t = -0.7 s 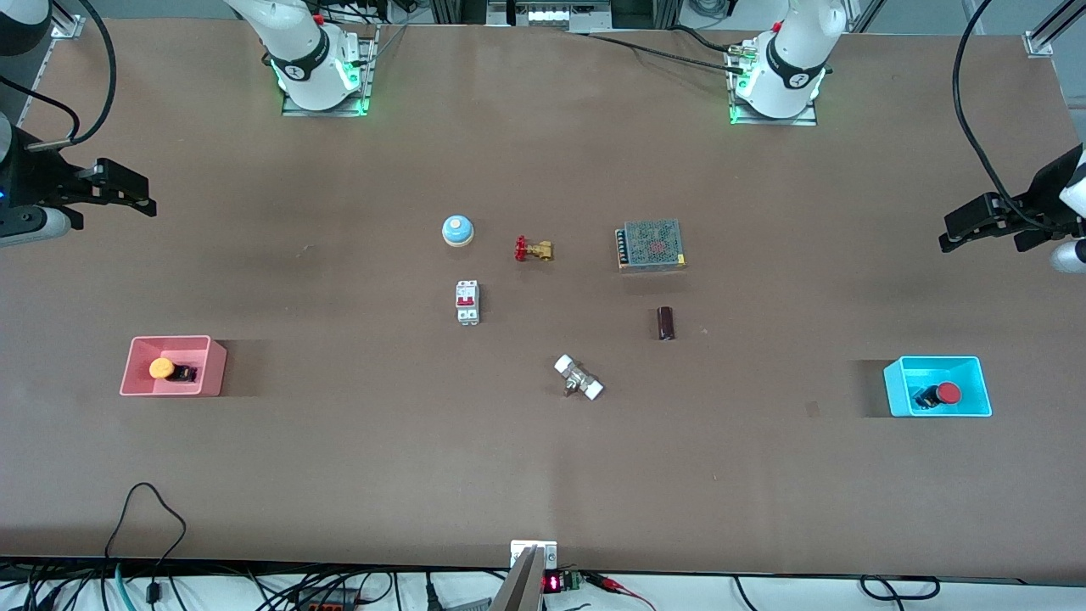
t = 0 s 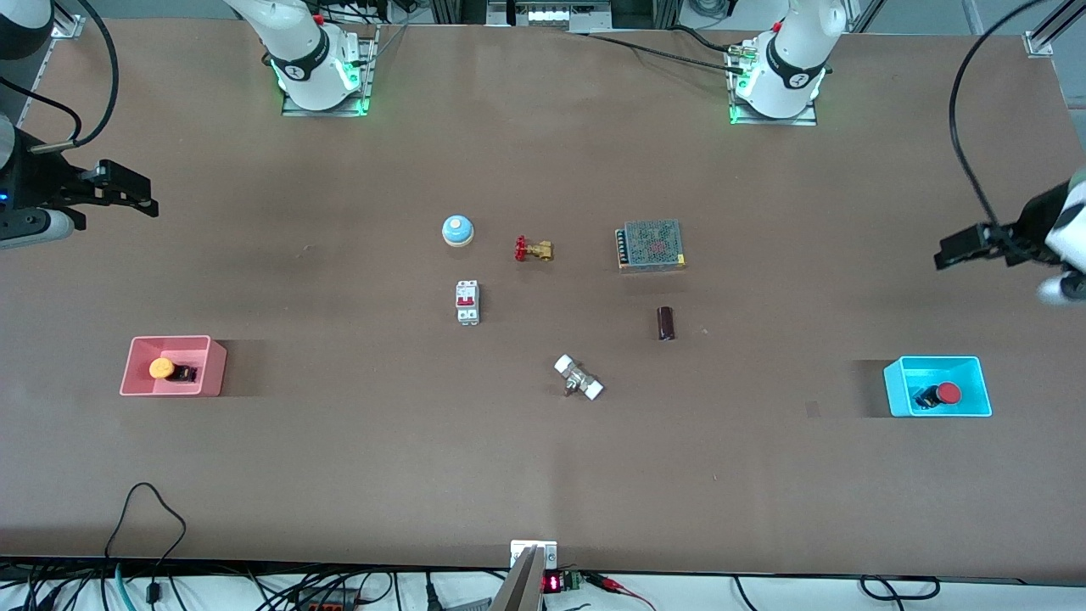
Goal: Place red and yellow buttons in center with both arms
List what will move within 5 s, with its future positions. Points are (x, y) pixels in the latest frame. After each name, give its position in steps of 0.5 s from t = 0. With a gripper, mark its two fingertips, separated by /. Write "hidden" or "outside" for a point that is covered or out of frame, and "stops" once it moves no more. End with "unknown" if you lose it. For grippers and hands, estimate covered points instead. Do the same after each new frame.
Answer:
robot's left gripper: (937, 264)/(1001, 261) (906, 318)/(963, 314) (927, 366)/(977, 357) (924, 384)/(973, 381) (925, 392)/(974, 392) (919, 392)/(966, 392) (918, 396)/(965, 396) (914, 394)/(957, 395) (921, 395)/(949, 396) (926, 396)/(947, 397) (936, 394)/(957, 395)
robot's right gripper: (86, 223)/(152, 211) (108, 218)/(170, 206) (113, 250)/(175, 240) (106, 302)/(167, 295) (119, 316)/(170, 313) (117, 341)/(167, 335) (127, 352)/(175, 345) (124, 363)/(172, 356) (143, 366)/(189, 359) (144, 371)/(189, 364) (148, 373)/(192, 366)

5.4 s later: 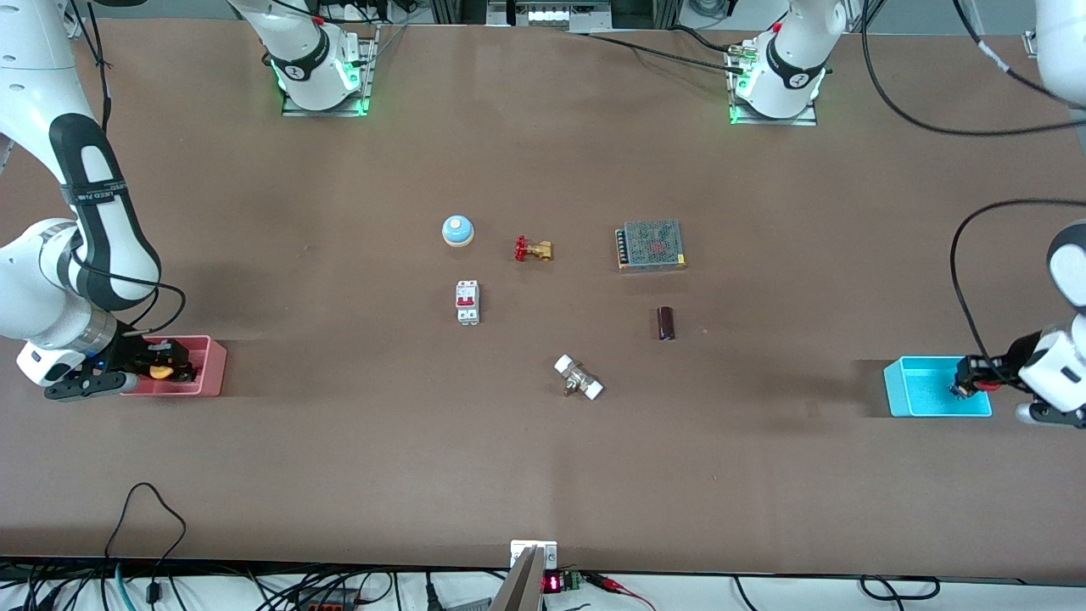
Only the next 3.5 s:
yellow push button: (171, 370) (156, 360) (141, 349) (224, 321) (313, 322) (342, 324) stops
red push button: (976, 384) (879, 351) (783, 319) hidden hidden hidden (760, 328) (760, 328)
robot's left gripper: (956, 380)/(980, 382) (839, 333)/(860, 336) (759, 312)/(778, 318) (753, 325)/(771, 333) (748, 325)/(765, 334) (746, 324)/(775, 342) (796, 338)/(847, 352) (866, 332)/(921, 329)
robot's right gripper: (158, 374)/(188, 369) (165, 375)/(183, 371) (141, 358)/(161, 354) (217, 323)/(238, 320) (313, 325)/(332, 323) (333, 326)/(352, 324) (338, 326)/(356, 323) (327, 329)/(365, 324)

